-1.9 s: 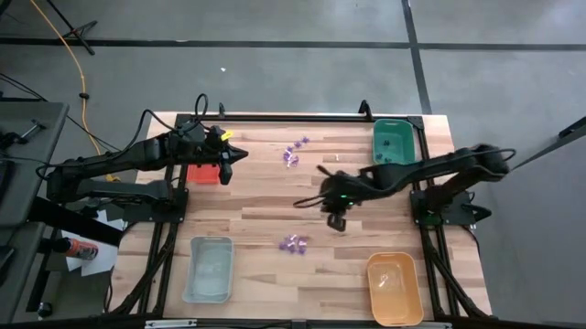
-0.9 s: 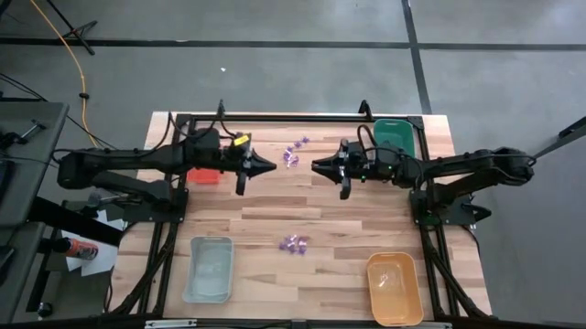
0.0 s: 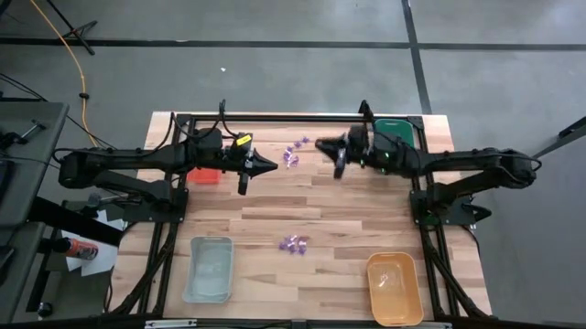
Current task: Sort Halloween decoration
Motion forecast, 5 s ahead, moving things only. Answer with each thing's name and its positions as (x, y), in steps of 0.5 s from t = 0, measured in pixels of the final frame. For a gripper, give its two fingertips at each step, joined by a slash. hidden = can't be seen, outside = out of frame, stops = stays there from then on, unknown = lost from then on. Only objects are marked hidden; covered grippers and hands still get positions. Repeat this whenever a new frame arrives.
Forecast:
robot's right gripper: (316, 142)/(318, 140) (389, 143)/(395, 143) (391, 146)/(396, 148) (366, 134)/(371, 135) (357, 143)/(361, 140) (353, 147)/(357, 144) (342, 142)/(345, 139) (347, 160)/(351, 156) (333, 153)/(338, 152) (335, 155)/(340, 154) (334, 160)/(338, 159)

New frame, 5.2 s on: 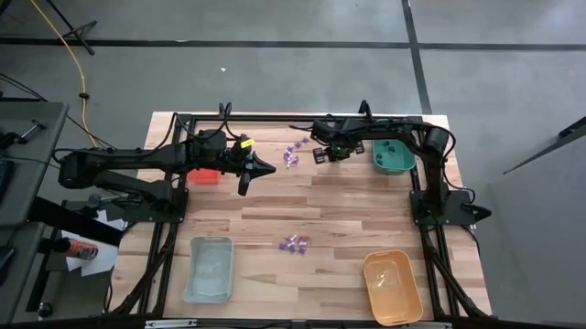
robot's left gripper: (275, 170)/(275, 170) (266, 162)/(266, 162) (249, 150)/(249, 150) (243, 125)/(243, 125) (233, 116)/(233, 116) (235, 118)/(235, 118) (242, 126)/(242, 126) (207, 112)/(207, 112) (228, 122)/(228, 122) (223, 144)/(223, 144) (213, 155)/(213, 155)
robot's right gripper: (335, 160)/(336, 160) (335, 157)/(336, 157) (328, 148)/(328, 148) (297, 152)/(297, 152) (234, 158)/(234, 158) (210, 161)/(210, 161) (215, 161)/(215, 161) (228, 125)/(229, 125) (286, 124)/(286, 124) (327, 143)/(327, 143) (331, 144)/(331, 144)

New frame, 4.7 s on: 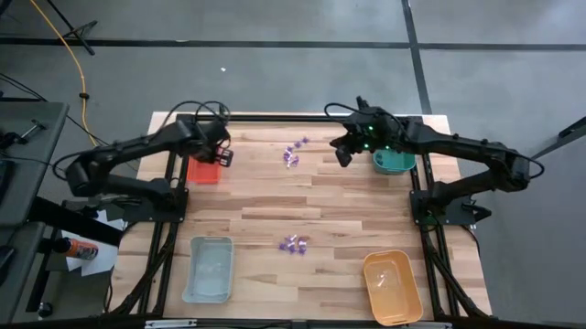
red plastic tray: (204, 163) (204, 163) (206, 163) (223, 162) stops
robot's left gripper: (211, 157)/(211, 157) (213, 156)/(213, 156) (219, 160)/(219, 160) (236, 159)/(236, 159) (237, 140)/(237, 140) (217, 118)/(217, 118) (215, 119)/(215, 119) (215, 119)/(215, 119) (215, 119)/(215, 119) (216, 119)/(216, 119) (225, 121)/(225, 121)
robot's right gripper: (331, 143)/(331, 143) (331, 144)/(331, 144) (331, 144)/(331, 144) (331, 144)/(331, 144) (316, 144)/(316, 143) (267, 171)/(267, 171) (228, 162)/(228, 162) (225, 162)/(226, 161) (226, 166)/(230, 161) (280, 186)/(280, 177) (324, 235)/(322, 225)

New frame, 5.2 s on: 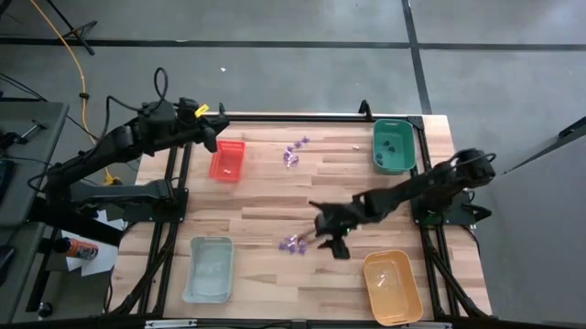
robot's left gripper: (229, 122)/(229, 122) (260, 167)/(260, 167) stops
robot's right gripper: (317, 247)/(315, 237) (309, 246)/(308, 235) (302, 258)/(300, 247) (300, 254)/(299, 244) (300, 250)/(299, 239) (301, 245)/(300, 235) (306, 247)/(305, 236) (302, 250)/(301, 239) (301, 248)/(301, 241) (301, 245)/(301, 244) (303, 234)/(303, 234)

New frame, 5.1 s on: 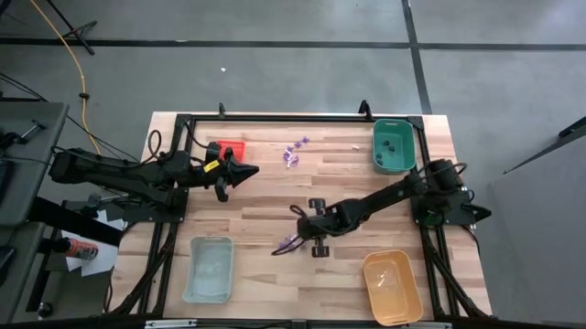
robot's left gripper: (259, 169)/(259, 169) (256, 164)/(256, 164) (256, 164)/(256, 164) (256, 164)/(256, 164) (234, 149)/(234, 149) (230, 147)/(230, 147) (230, 148)/(230, 148) (230, 148)/(230, 148) (230, 148)/(230, 148) (232, 147)/(232, 147) (268, 149)/(268, 149)
robot's right gripper: (306, 230)/(306, 230) (317, 216)/(317, 216) (290, 193)/(290, 193) (287, 184)/(287, 184) (269, 165)/(269, 165) (227, 149)/(227, 149) (224, 154)/(224, 154) (223, 156)/(225, 152) (262, 132)/(266, 126) (302, 166)/(308, 163) (295, 158)/(301, 157)

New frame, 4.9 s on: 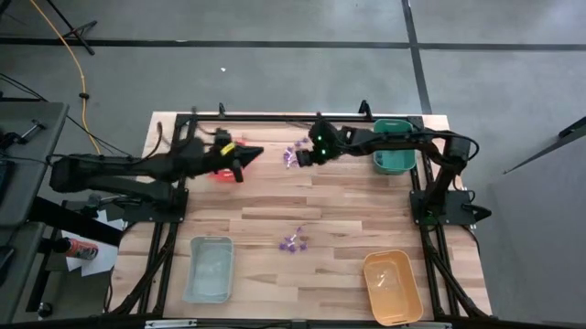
robot's left gripper: (264, 149)/(264, 149) (261, 125)/(261, 125) (257, 134)/(257, 134) (253, 126)/(253, 126) (249, 124)/(249, 124) (245, 123)/(245, 123) (244, 119)/(244, 119) (244, 118)/(244, 118) (256, 134)/(256, 134) (271, 167)/(271, 167) (272, 164)/(272, 164)
robot's right gripper: (298, 163)/(303, 162) (285, 164)/(292, 163) (285, 167)/(292, 166) (291, 165)/(294, 165) (301, 167)/(301, 167) (312, 173)/(312, 173) (285, 161)/(285, 161) (251, 154)/(251, 154) (275, 161)/(275, 160) (328, 172)/(328, 172) (337, 180)/(337, 180)

